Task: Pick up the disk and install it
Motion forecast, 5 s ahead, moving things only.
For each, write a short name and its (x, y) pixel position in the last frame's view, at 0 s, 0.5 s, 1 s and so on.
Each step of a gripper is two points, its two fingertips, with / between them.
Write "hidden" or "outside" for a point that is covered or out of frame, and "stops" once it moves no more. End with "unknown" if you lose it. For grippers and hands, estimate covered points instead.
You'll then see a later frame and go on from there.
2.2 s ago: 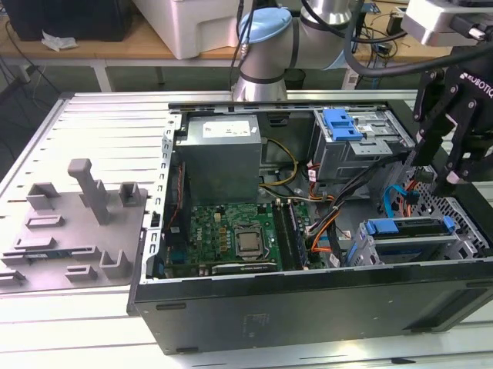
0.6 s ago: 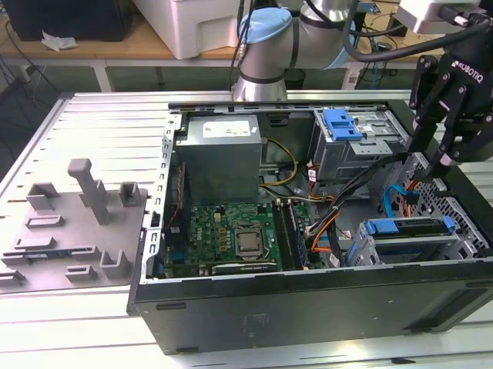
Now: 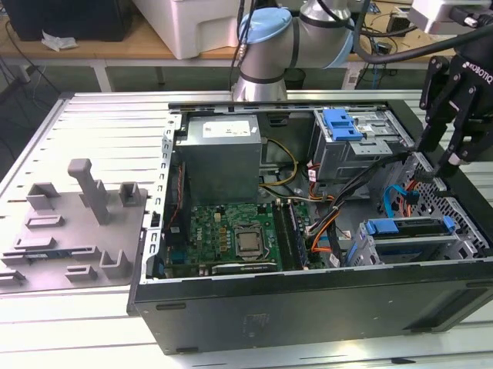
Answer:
gripper: (426, 150)/(443, 172) (431, 152)/(447, 174) (434, 154)/(451, 175) (437, 158)/(453, 178) (436, 160)/(448, 175) (429, 153)/(440, 167) (429, 149)/(440, 162) (428, 151)/(438, 163) (425, 153)/(435, 165) (422, 154)/(430, 166) (421, 157)/(429, 168)

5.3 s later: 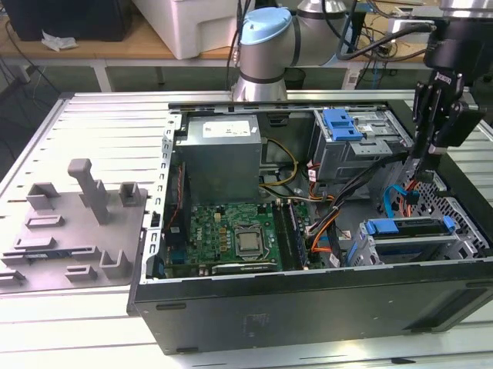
gripper: (420, 156)/(428, 166) (418, 154)/(427, 161) (419, 155)/(428, 162) (419, 156)/(428, 163) (420, 162)/(429, 169) (418, 165)/(427, 173) (417, 167)/(426, 174) stops

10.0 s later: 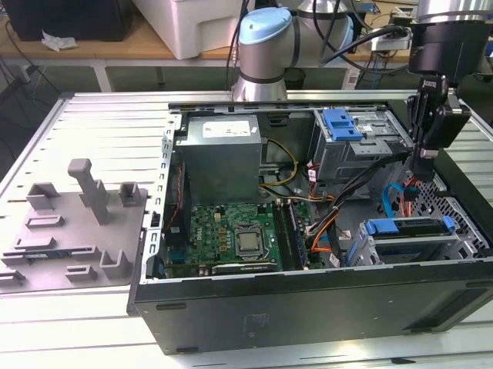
black SATA power connector: (422, 175) (422, 176) (422, 177) (423, 179) (425, 185) (426, 188) (427, 188) (428, 187) (429, 189) (429, 194) (430, 198)
gripper: (421, 170)/(423, 172) (420, 172)/(422, 174) (421, 174)/(422, 176) (421, 176)/(423, 178) (424, 183)/(426, 185) (425, 185)/(427, 187) (424, 183)/(426, 186) (426, 181)/(428, 183) (428, 185)/(430, 188) (431, 191)/(432, 193) (428, 193)/(430, 196)

